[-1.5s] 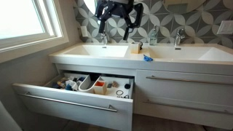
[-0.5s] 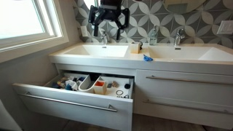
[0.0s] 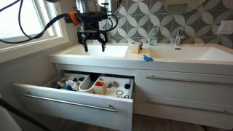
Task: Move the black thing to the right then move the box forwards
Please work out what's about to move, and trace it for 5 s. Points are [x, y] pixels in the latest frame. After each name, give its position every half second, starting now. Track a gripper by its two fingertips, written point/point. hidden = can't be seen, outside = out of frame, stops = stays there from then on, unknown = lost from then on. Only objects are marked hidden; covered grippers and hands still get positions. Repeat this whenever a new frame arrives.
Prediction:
gripper: [104, 51]/[88, 51] [105, 65]/[91, 66] [104, 66]/[90, 65] [107, 73]/[95, 70] [110, 77]/[101, 74] [111, 80]/[107, 79] [109, 79]/[109, 79] [108, 80]/[108, 80] [108, 82]/[108, 82] [109, 83]/[109, 83] [109, 86]/[109, 86]

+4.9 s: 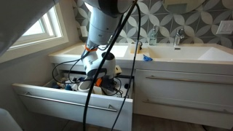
gripper: [109, 86]/[109, 86] [107, 85]/[107, 85] [109, 83]/[109, 83] [108, 84]/[108, 84] [110, 84]/[110, 84] [109, 85]/[109, 85] [109, 85]/[109, 85] [109, 85]/[109, 85] [109, 89]/[109, 89] [116, 91]/[116, 91] [116, 89]/[116, 89]

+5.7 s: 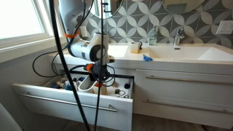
cream box with orange interior: [100, 88] [100, 88] [100, 88] [100, 88] [100, 88] [100, 87] [101, 85] [102, 83] stops
gripper: [102, 84]/[102, 84] [95, 86]/[95, 86] [95, 90]/[94, 90] [98, 91]/[98, 91] [100, 91]/[100, 91] [102, 88]/[102, 88] [101, 86]/[101, 86] [101, 87]/[101, 87] [103, 89]/[103, 89] [108, 87]/[108, 87] [111, 83]/[111, 83]

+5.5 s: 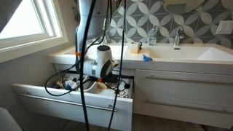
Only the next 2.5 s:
gripper: [108, 82]/[108, 82] [108, 82]/[108, 82] [109, 83]/[109, 83] [105, 83]/[104, 83] [105, 72]/[97, 72] [100, 51]/[87, 53]

